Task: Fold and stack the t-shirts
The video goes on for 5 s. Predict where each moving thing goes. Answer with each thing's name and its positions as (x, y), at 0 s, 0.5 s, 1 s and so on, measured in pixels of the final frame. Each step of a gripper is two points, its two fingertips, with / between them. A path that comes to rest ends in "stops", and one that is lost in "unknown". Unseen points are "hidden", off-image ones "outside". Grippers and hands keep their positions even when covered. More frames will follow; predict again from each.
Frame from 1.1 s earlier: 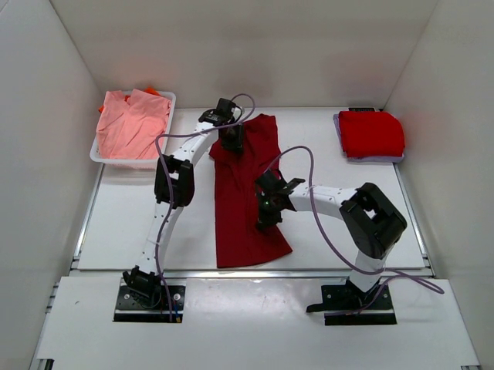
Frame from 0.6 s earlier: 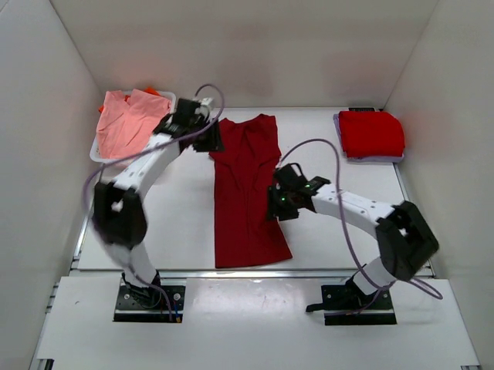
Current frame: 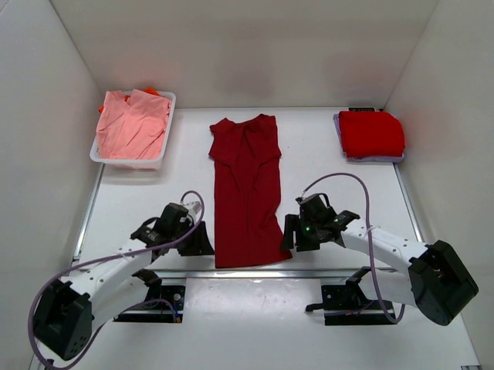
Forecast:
dark red t-shirt: (247, 193) (247, 194) (248, 192) (247, 177) (248, 170) (248, 170) (248, 171) (244, 192) (241, 192) (237, 173) (234, 173)
robot's left gripper: (204, 252)/(213, 252) (219, 260)/(219, 260) (212, 262)/(212, 262) (216, 193)/(216, 193) (204, 180)/(212, 177) (209, 218)/(219, 213) (224, 210)/(224, 210) (212, 248)/(212, 248) (211, 197)/(211, 197) (200, 150)/(206, 145) (203, 176)/(208, 171)
robot's right gripper: (281, 248)/(296, 249) (279, 258)/(281, 258) (280, 264)/(282, 264) (278, 196)/(280, 196) (282, 176)/(297, 178) (280, 215)/(294, 221) (279, 215)/(281, 216) (280, 254)/(282, 254) (275, 187)/(277, 187) (277, 151)/(290, 156) (263, 169)/(278, 175)

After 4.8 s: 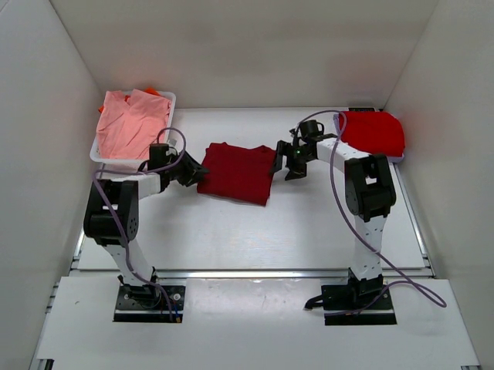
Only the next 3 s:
dark red t-shirt: (237, 173) (227, 173) (269, 162) (329, 142) (368, 128) (364, 129) (366, 132)
robot's left gripper: (204, 176)/(209, 171) (198, 168)/(203, 163) (198, 173)/(202, 168) (199, 174)/(203, 169) (200, 178)/(204, 173) (200, 183)/(206, 178) (203, 186)/(218, 177)
robot's right gripper: (270, 173)/(286, 178) (249, 171)/(254, 173) (288, 158)/(290, 158) (350, 126)/(353, 125) (397, 111)/(400, 110) (391, 114)/(398, 114) (379, 101)/(409, 103)

